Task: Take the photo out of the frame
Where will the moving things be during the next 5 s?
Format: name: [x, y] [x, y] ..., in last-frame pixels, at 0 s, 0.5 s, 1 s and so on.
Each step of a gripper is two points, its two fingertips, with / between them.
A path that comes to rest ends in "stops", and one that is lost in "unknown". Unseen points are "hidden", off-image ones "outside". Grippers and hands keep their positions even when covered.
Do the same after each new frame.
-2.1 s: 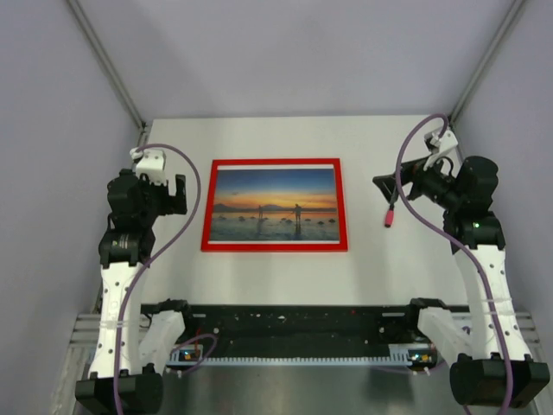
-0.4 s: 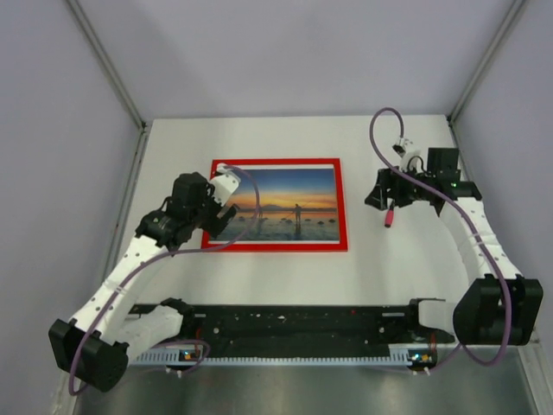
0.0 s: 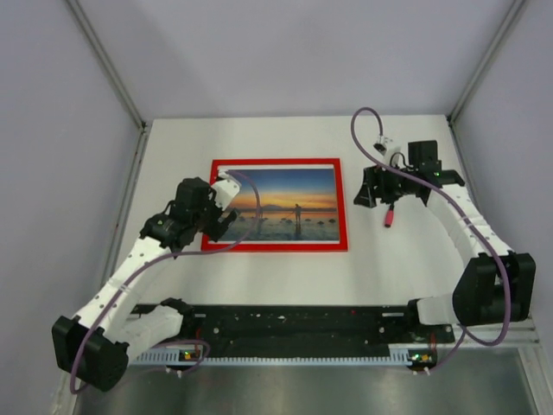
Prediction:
robot's left gripper: [197, 204]/[221, 224] [209, 209]/[229, 232] [207, 209]/[228, 231] [209, 209]/[230, 232] [211, 209]/[231, 232] [211, 209]/[231, 233] [223, 212]/[239, 239] [248, 213]/[256, 243] [268, 216]/[275, 246] [281, 226]/[285, 253] [298, 232]/[301, 262]
robot's right gripper: [355, 201]/[371, 195] [347, 209]/[357, 206] [341, 204]/[350, 202] [338, 209]/[345, 208] [337, 212]/[344, 211] [340, 210]/[341, 210] [341, 208]/[342, 208] [343, 198]/[344, 198] [344, 201]/[346, 201] [350, 197]/[351, 197] [350, 197]/[351, 197]

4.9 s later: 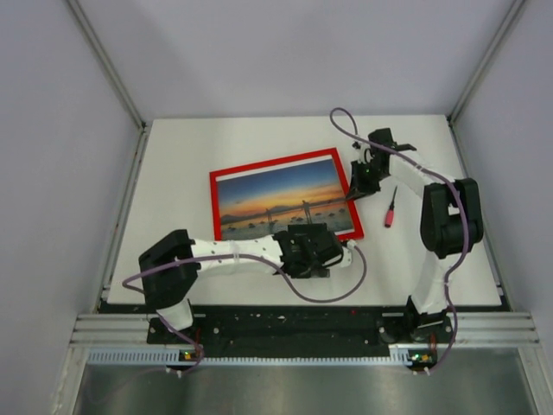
red picture frame with sunset photo: [282, 205] [277, 206] [274, 207] [274, 207] [273, 207] [272, 206] [270, 204] [269, 203] stops
robot's left gripper: [297, 231]/[299, 262] [301, 231]/[302, 258] [285, 220]/[291, 248] [276, 222]/[284, 250] [281, 221]/[288, 250] [295, 226]/[299, 255] [307, 227]/[308, 251] [307, 226]/[307, 243] [302, 228]/[303, 244] stops
robot's right gripper: [350, 198]/[351, 198] [348, 193]/[348, 193] [343, 190]/[352, 190] [337, 203]/[346, 201] [339, 200]/[341, 200] [342, 191]/[343, 190] [341, 190]/[341, 190] [338, 188]/[338, 188] [334, 192]/[344, 190] [326, 188]/[339, 185] [326, 192]/[331, 191]

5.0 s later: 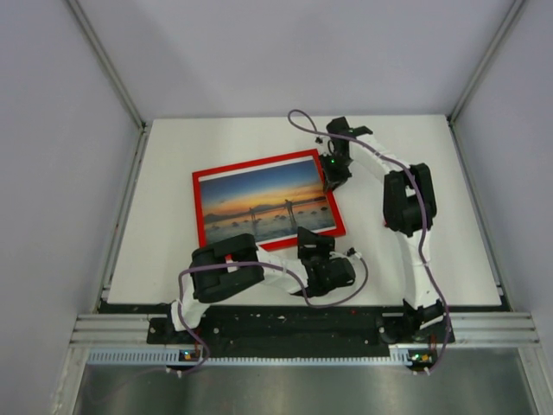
red picture frame with sunset photo: [265, 204] [266, 202] [268, 203] [269, 201] [267, 195] [264, 186] [259, 178] [253, 163] [252, 157] [249, 154] [244, 151]
robot's left gripper: [300, 228]/[300, 245] [298, 225]/[298, 245] [291, 226]/[292, 238] [291, 228]/[292, 234] [290, 215]/[291, 221] [287, 198]/[289, 204] [282, 179]/[285, 185] [276, 156]/[281, 162] [272, 139]/[278, 144] [256, 130]/[263, 135] [249, 117]/[257, 122]
robot's right gripper: [328, 192]/[329, 191] [330, 185]/[331, 184] [331, 186]/[333, 186] [328, 187]/[337, 185] [339, 159]/[356, 157] [368, 143]/[385, 144] [375, 145]/[391, 147] [375, 149]/[391, 152] [369, 153]/[384, 157] [362, 153]/[374, 157] [341, 157]/[352, 162]

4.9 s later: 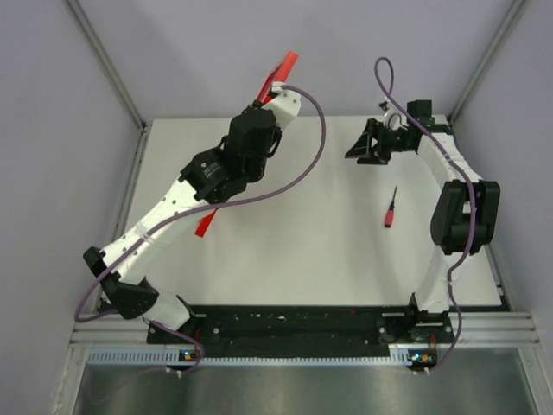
red picture frame with sunset photo: [245, 151] [238, 150] [238, 164] [254, 173] [262, 180] [273, 183] [283, 184] [290, 187] [294, 193] [297, 196] [299, 199]
robot's left gripper: [250, 121]/[258, 125] [237, 109]/[247, 112] [230, 120]/[239, 120] [233, 129]/[241, 127] [238, 136]/[245, 133] [246, 137]/[252, 134] [255, 142]/[260, 139] [256, 153]/[262, 150] [256, 166]/[261, 163] [257, 171]/[263, 168] [258, 175]/[263, 172]
robot's right gripper: [345, 157]/[356, 162] [340, 156]/[350, 160] [367, 155]/[380, 157] [367, 163]/[380, 164] [366, 167]/[380, 167] [366, 171]/[379, 171] [360, 180]/[372, 184] [337, 185]/[348, 188] [337, 190]/[350, 192] [341, 193]/[346, 194] [347, 192]/[348, 192]

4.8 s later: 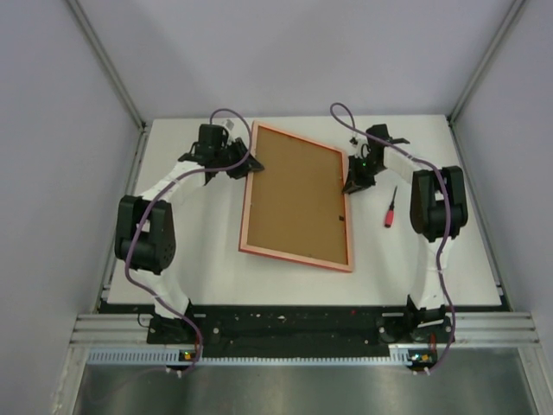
red picture frame with sunset photo: [297, 197] [303, 203] [307, 209] [308, 212] [310, 214] [312, 215] stops
robot's left gripper: [257, 173]/[263, 170] [259, 185]/[264, 181] [261, 200]/[266, 195] [260, 200]/[265, 196] [257, 203]/[266, 196] [247, 201]/[257, 195] [244, 189]/[255, 183] [251, 175]/[263, 170] [241, 160]/[258, 155] [205, 165]/[233, 164] [198, 171]/[227, 171]
robot's right gripper: [345, 193]/[346, 193] [350, 191]/[351, 191] [353, 191]/[354, 191] [353, 192]/[353, 191] [353, 191]/[354, 191] [355, 191]/[356, 191] [359, 189]/[359, 188] [358, 177]/[374, 174] [388, 207]/[405, 205] [386, 214]/[399, 214] [389, 217]/[394, 217]

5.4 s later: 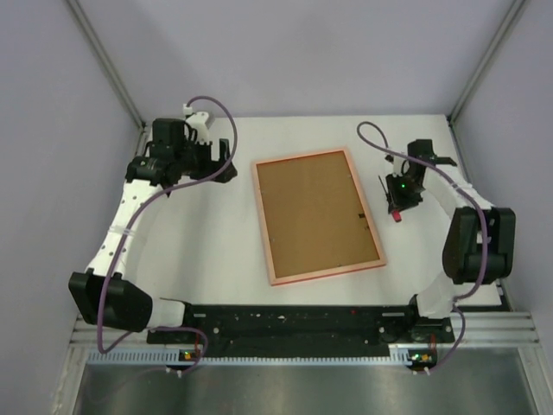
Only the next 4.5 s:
red-handled screwdriver: [391, 201] [378, 186] [362, 195] [352, 202] [345, 206] [341, 206] [341, 206] [341, 206] [341, 205] [340, 197]
robot's left gripper: [209, 169]/[236, 172] [270, 152]/[289, 165] [294, 147]/[309, 158] [303, 150]/[313, 160] [309, 168]/[316, 173] [326, 181]/[331, 188] [327, 188]/[329, 191] [328, 185]/[330, 188] [330, 187]/[330, 187] [326, 180]/[326, 180]
robot's right gripper: [391, 211]/[396, 210] [380, 195]/[383, 192] [367, 206]/[369, 203] [355, 217]/[356, 213] [351, 218]/[352, 215] [346, 216]/[347, 213] [346, 217]/[347, 214] [346, 217]/[347, 214] [345, 217]/[346, 213] [347, 216]/[353, 199]

